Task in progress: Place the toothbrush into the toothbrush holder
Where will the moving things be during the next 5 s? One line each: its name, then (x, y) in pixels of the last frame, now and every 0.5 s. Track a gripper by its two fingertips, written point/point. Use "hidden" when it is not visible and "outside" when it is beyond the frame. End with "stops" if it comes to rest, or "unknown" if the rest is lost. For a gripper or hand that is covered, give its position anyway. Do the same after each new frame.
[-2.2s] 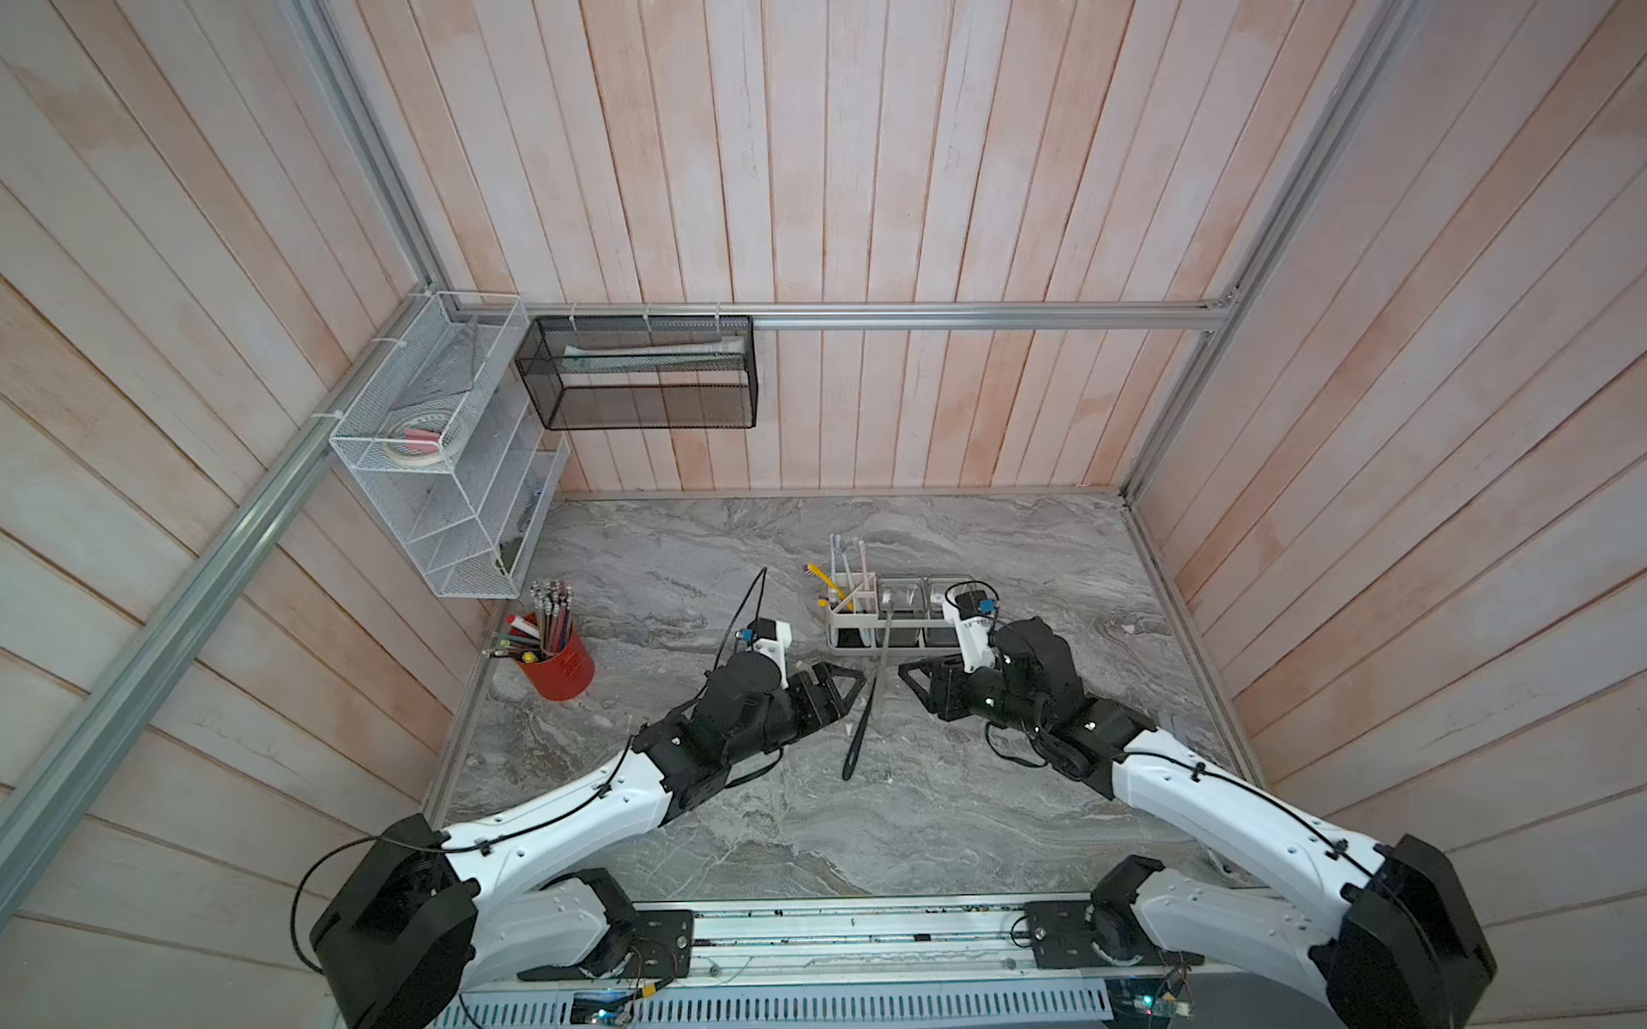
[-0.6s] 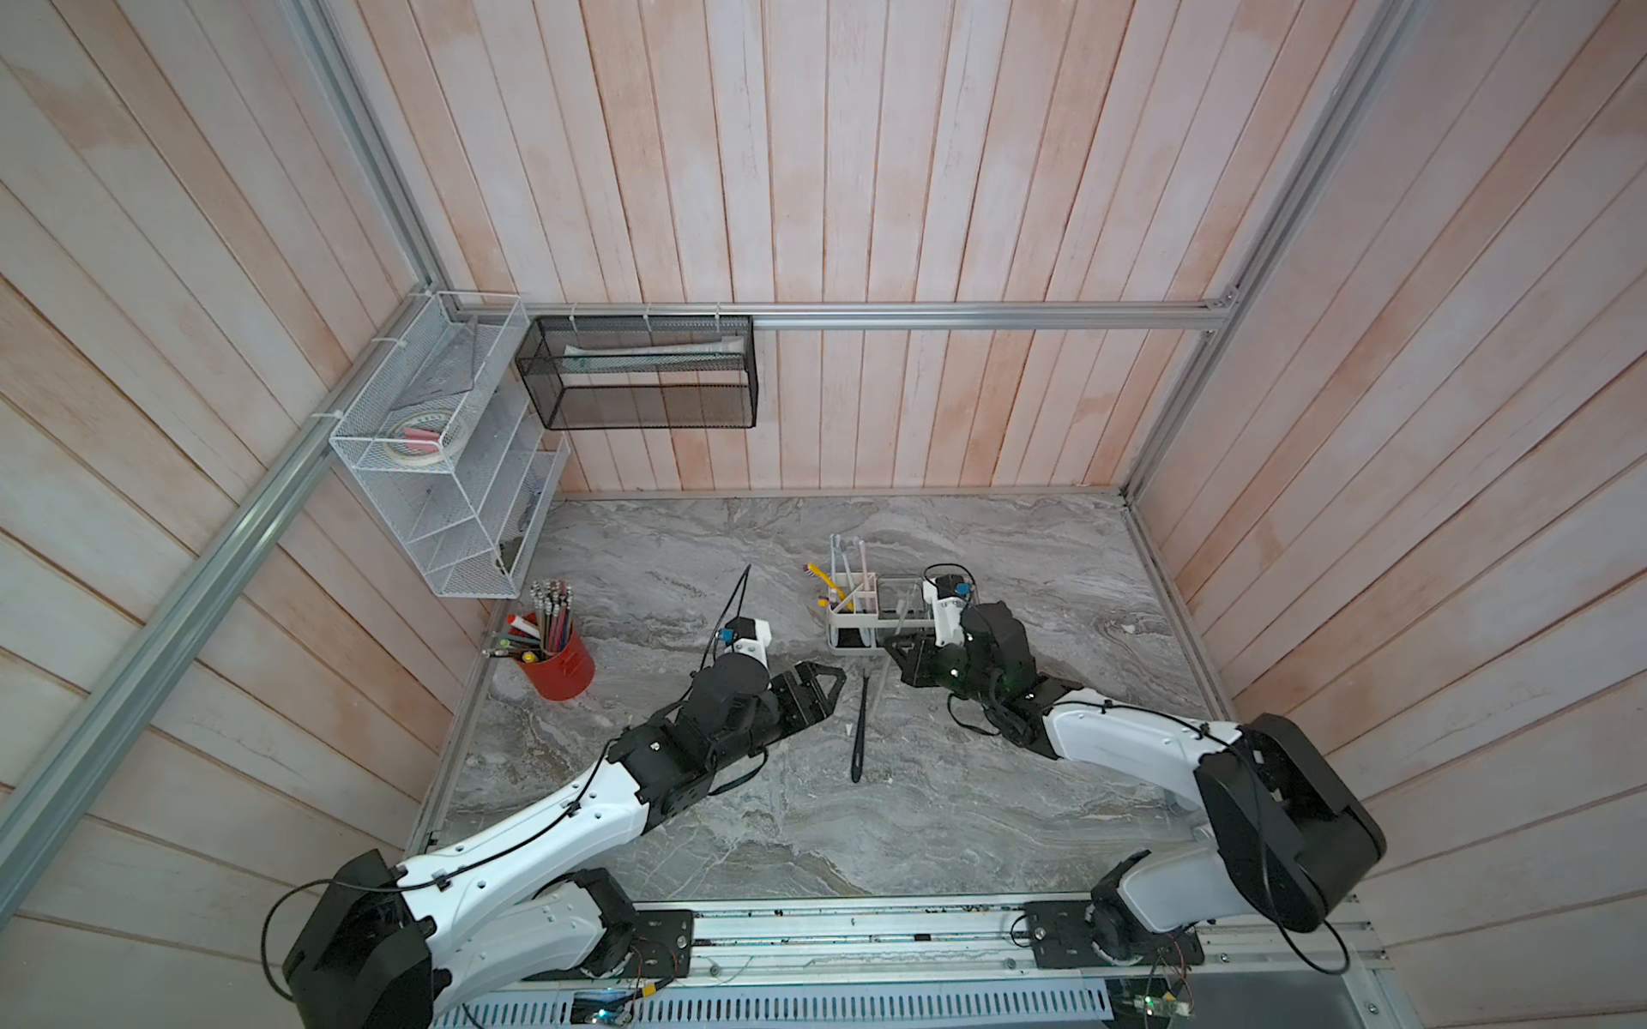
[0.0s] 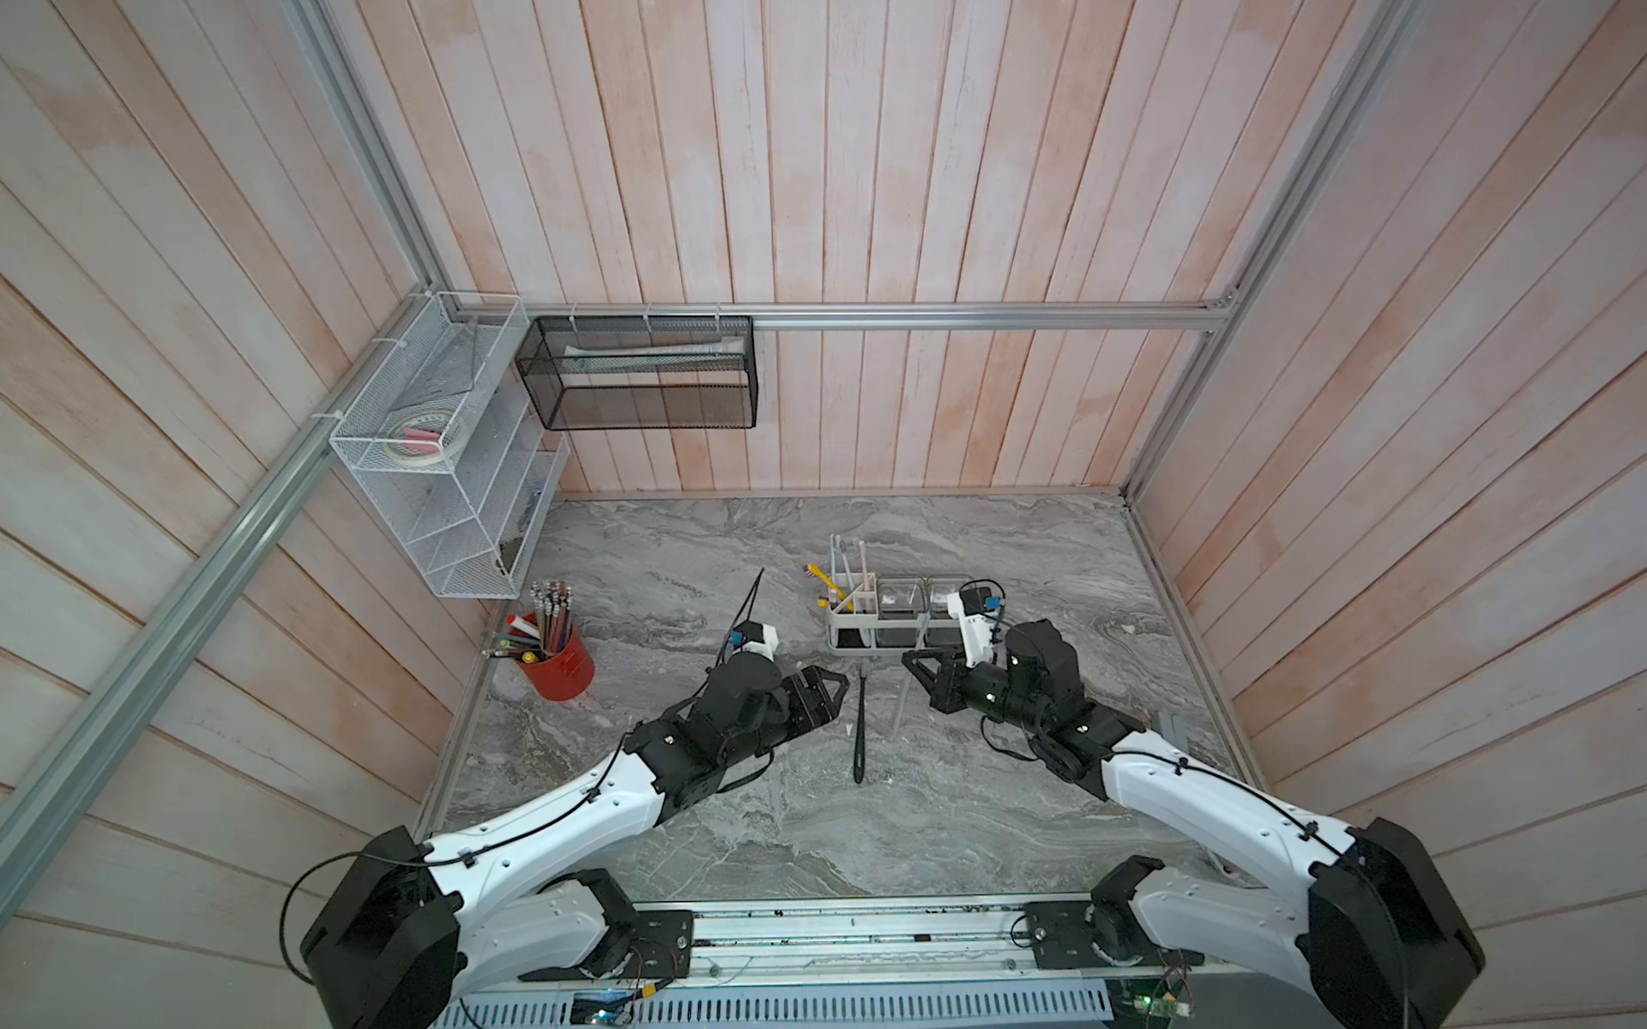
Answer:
translucent grey toothbrush: (916, 643) (892, 725) (890, 735) (884, 744) (877, 759) (873, 765) (870, 767) (870, 767) (870, 767) (868, 744) hidden
robot's left gripper: (806, 701)/(846, 682) (833, 685)/(871, 675) (850, 683)/(883, 680) (871, 683)/(896, 679) (875, 678)/(902, 675) (861, 686)/(889, 682) (862, 685)/(883, 681) (864, 692)/(879, 690) (869, 686)/(878, 685) (869, 683)/(874, 683) (845, 562)/(852, 563)
robot's right gripper: (904, 658)/(908, 657) (891, 682)/(894, 681) (885, 702)/(888, 701) (878, 721)/(881, 719) (868, 727)/(871, 725) (861, 734)/(864, 732) (860, 738)/(863, 737) (858, 732)/(861, 730) (858, 732)/(861, 731) (858, 733)/(864, 730) (919, 683)/(951, 653)

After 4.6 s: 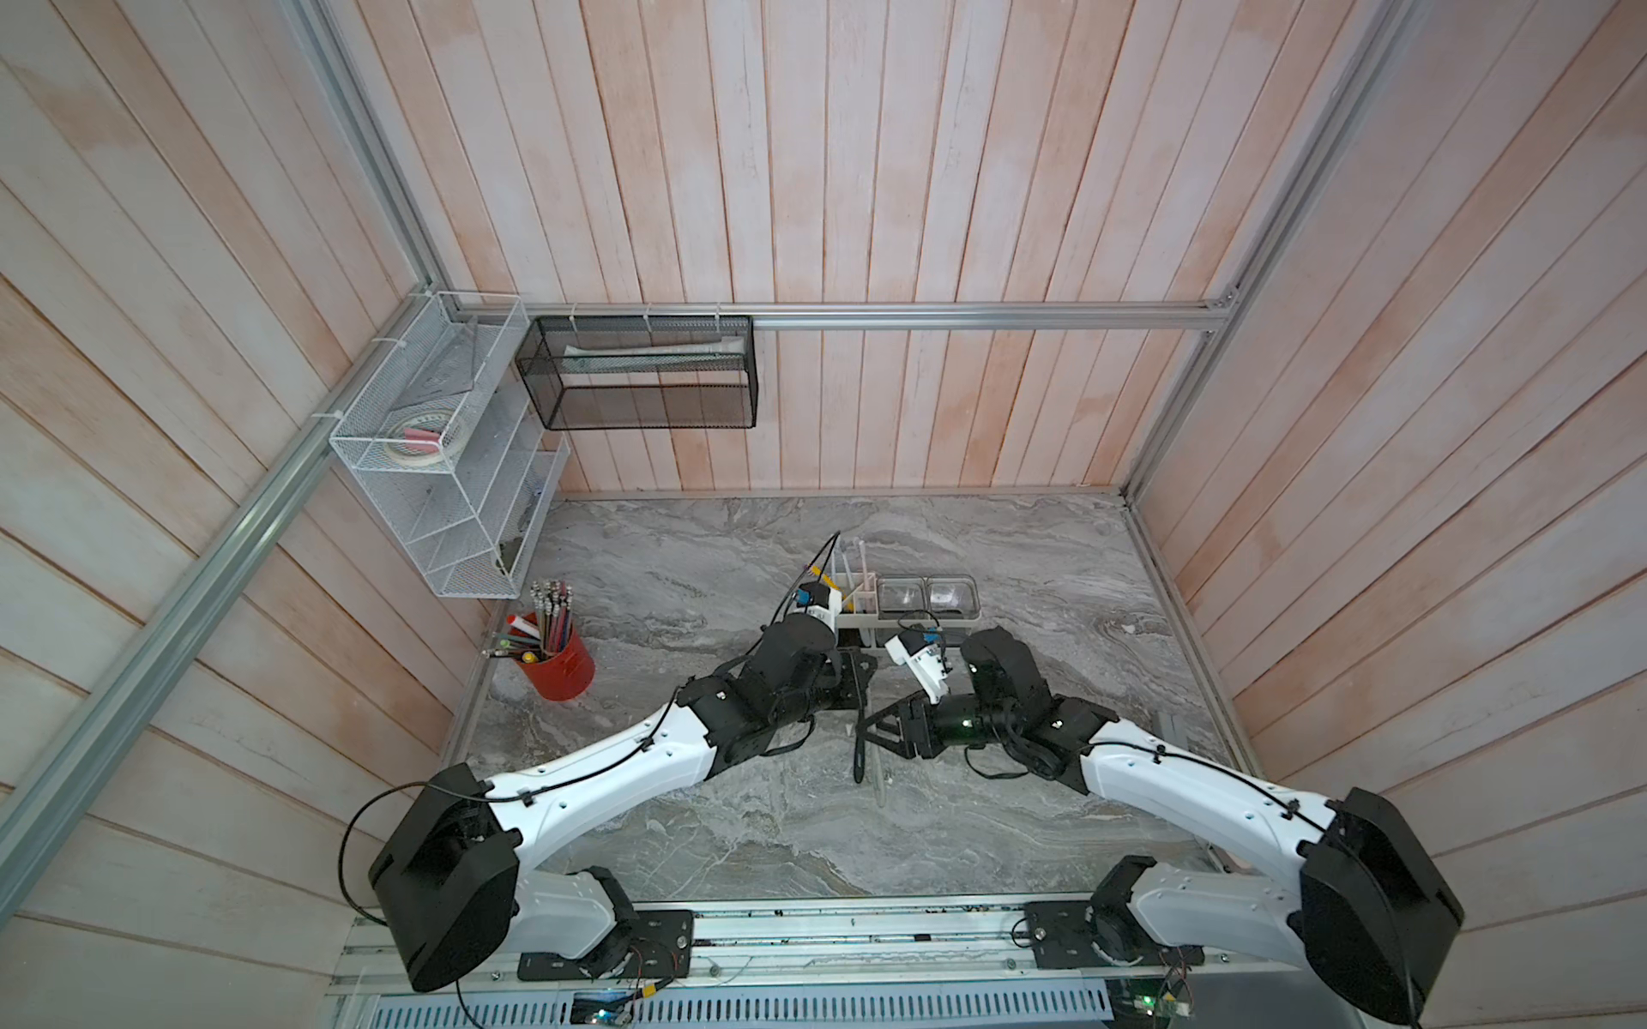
translucent grey toothbrush: (867, 736) hidden hidden hidden hidden hidden hidden hidden hidden (839, 576) (839, 576)
robot's left gripper: (869, 665)/(874, 665) (841, 531)/(848, 532) (858, 520)/(865, 521) (856, 508)/(863, 509) (859, 519)/(865, 519) (869, 539)/(875, 539) (874, 552)/(882, 552) (866, 550)/(892, 553) (837, 495)/(893, 500) (736, 522)/(817, 515) (688, 608)/(766, 597)
robot's right gripper: (857, 731)/(873, 722) (941, 682)/(973, 648) (946, 697)/(980, 664) (943, 702)/(974, 667) (942, 708)/(970, 672) (941, 713)/(967, 679) (938, 717)/(963, 684) (938, 718)/(962, 685) (923, 702)/(958, 689) (860, 708)/(916, 703) (833, 709)/(888, 704)

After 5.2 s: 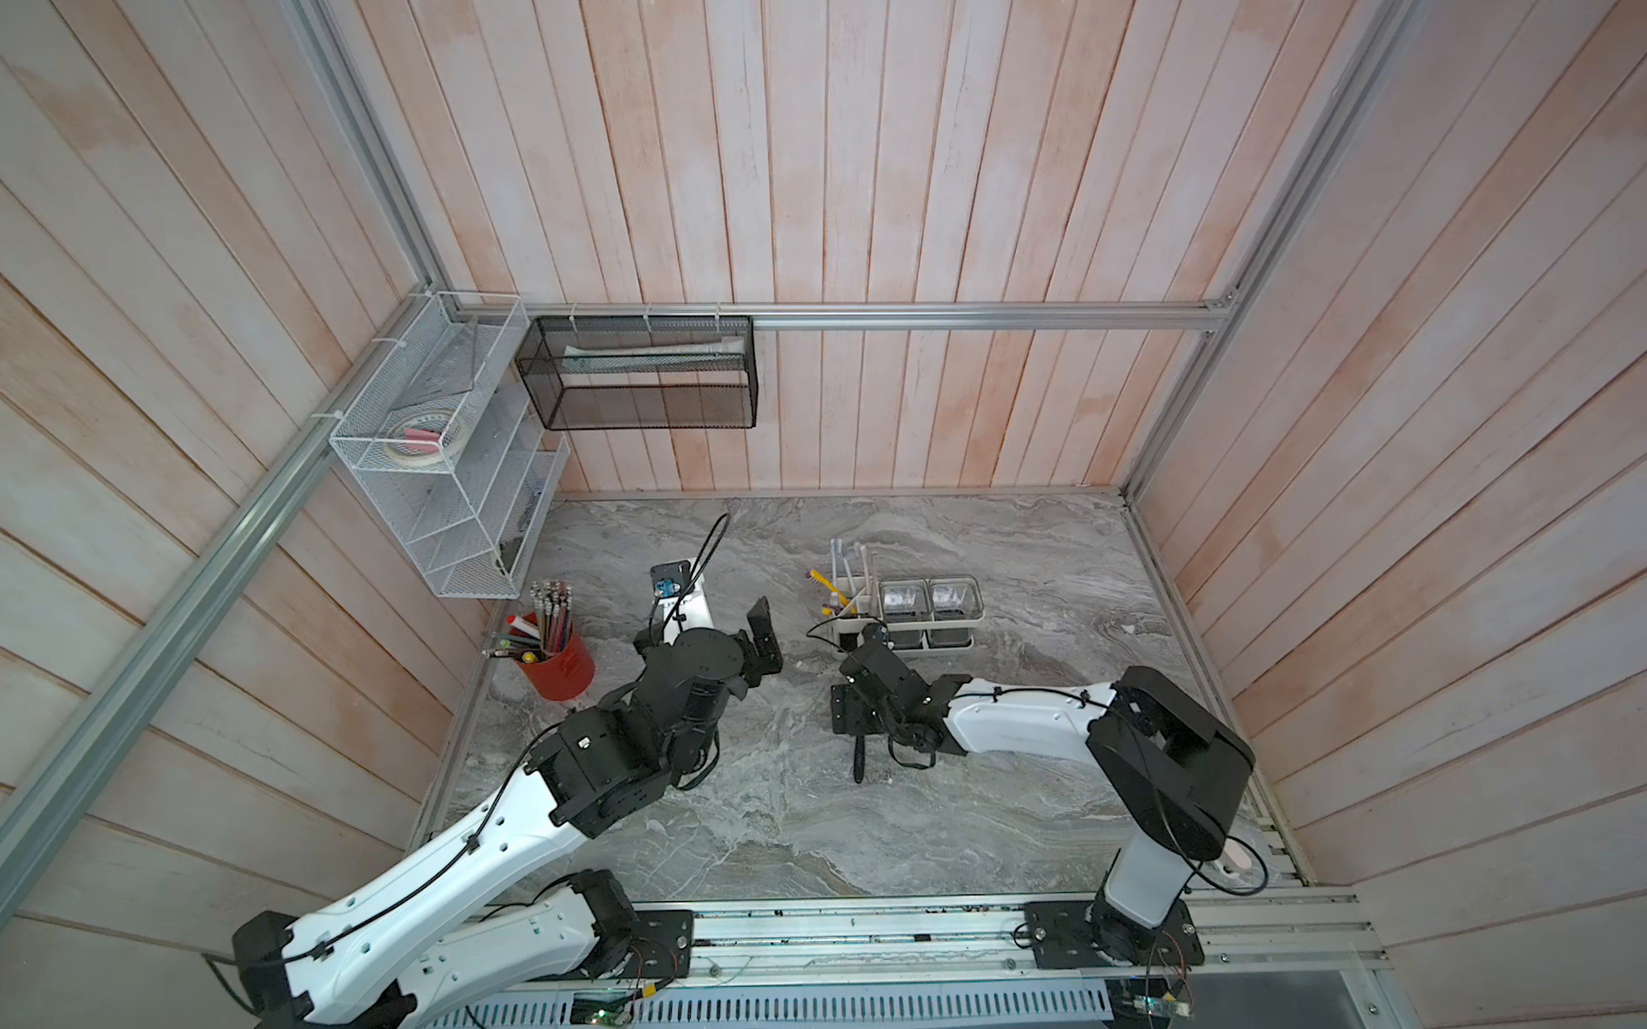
robot's left gripper: (688, 614)/(766, 604) (685, 624)/(762, 613) (686, 627)/(763, 615) (688, 628)/(764, 616) (709, 642)/(781, 629) (774, 668)/(838, 649) (812, 666)/(845, 650) (816, 678)/(836, 664) (823, 678)/(834, 669) (824, 674)/(827, 671) (816, 671)/(819, 669)
robot's right gripper: (832, 704)/(883, 700) (844, 693)/(881, 690) (850, 680)/(869, 679) (858, 684)/(863, 684) (857, 680)/(862, 680) (839, 685)/(843, 683) (830, 693)/(833, 692) (830, 694)/(833, 692) (828, 696)/(831, 695) (827, 697)/(830, 695) (823, 705)/(845, 692)

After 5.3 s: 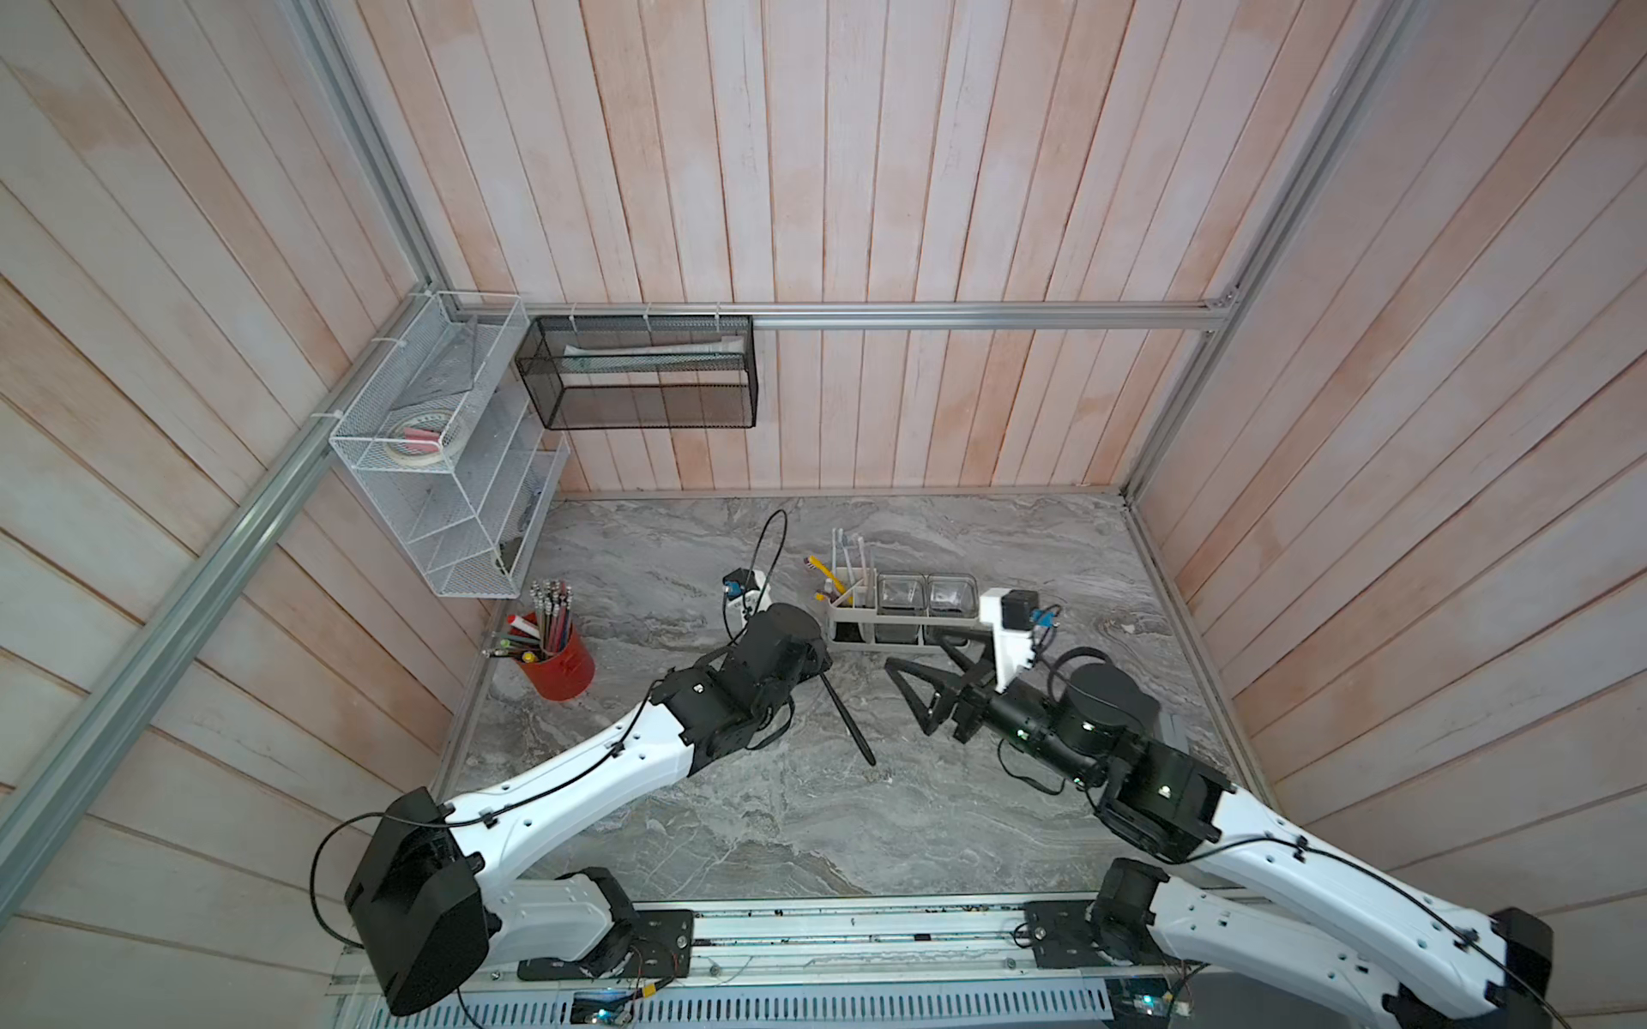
black toothbrush: (844, 713) hidden hidden hidden hidden hidden hidden hidden hidden hidden (870, 635)
robot's left gripper: (806, 632)/(810, 630) (837, 501)/(842, 501) (865, 489)/(870, 490) (865, 497)/(870, 498) (868, 519)/(873, 519) (873, 534)/(878, 535) (881, 543)/(886, 544) (883, 550)/(891, 552) (869, 549)/(898, 555) (864, 541)/(902, 550) (790, 505)/(868, 503)
robot's right gripper: (886, 663)/(930, 633) (944, 679)/(993, 650) (968, 682)/(1017, 651) (965, 687)/(1014, 654) (957, 696)/(1005, 662) (954, 700)/(1001, 665) (951, 704)/(996, 670) (950, 704)/(995, 670) (949, 707)/(993, 672) (951, 706)/(994, 672) (1020, 629)/(1085, 640)

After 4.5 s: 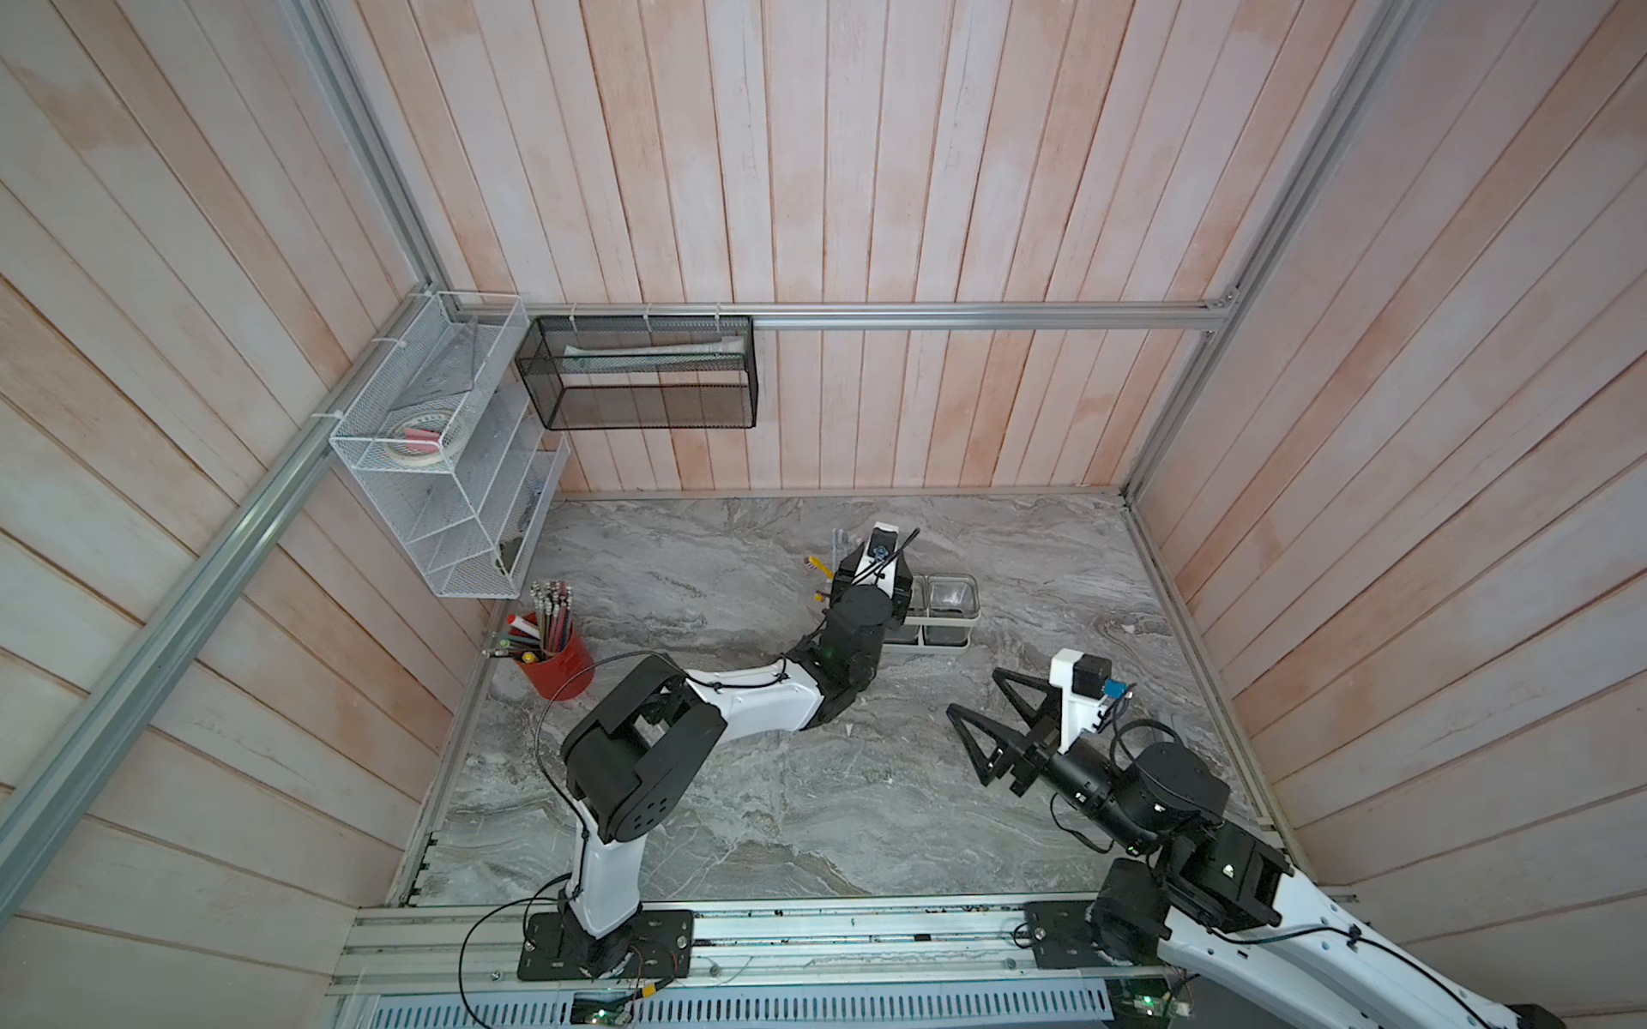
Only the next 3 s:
robot's left gripper: (866, 545)/(900, 553) (798, 502)/(875, 501) (651, 607)/(724, 586) (581, 663)/(649, 635) (560, 652)/(625, 625) (592, 633)/(656, 622) (587, 625)/(651, 614)
robot's right gripper: (950, 706)/(993, 673) (1014, 634)/(1077, 642) (1103, 632)/(1178, 660) (1071, 633)/(1139, 650) (1066, 623)/(1134, 638) stops

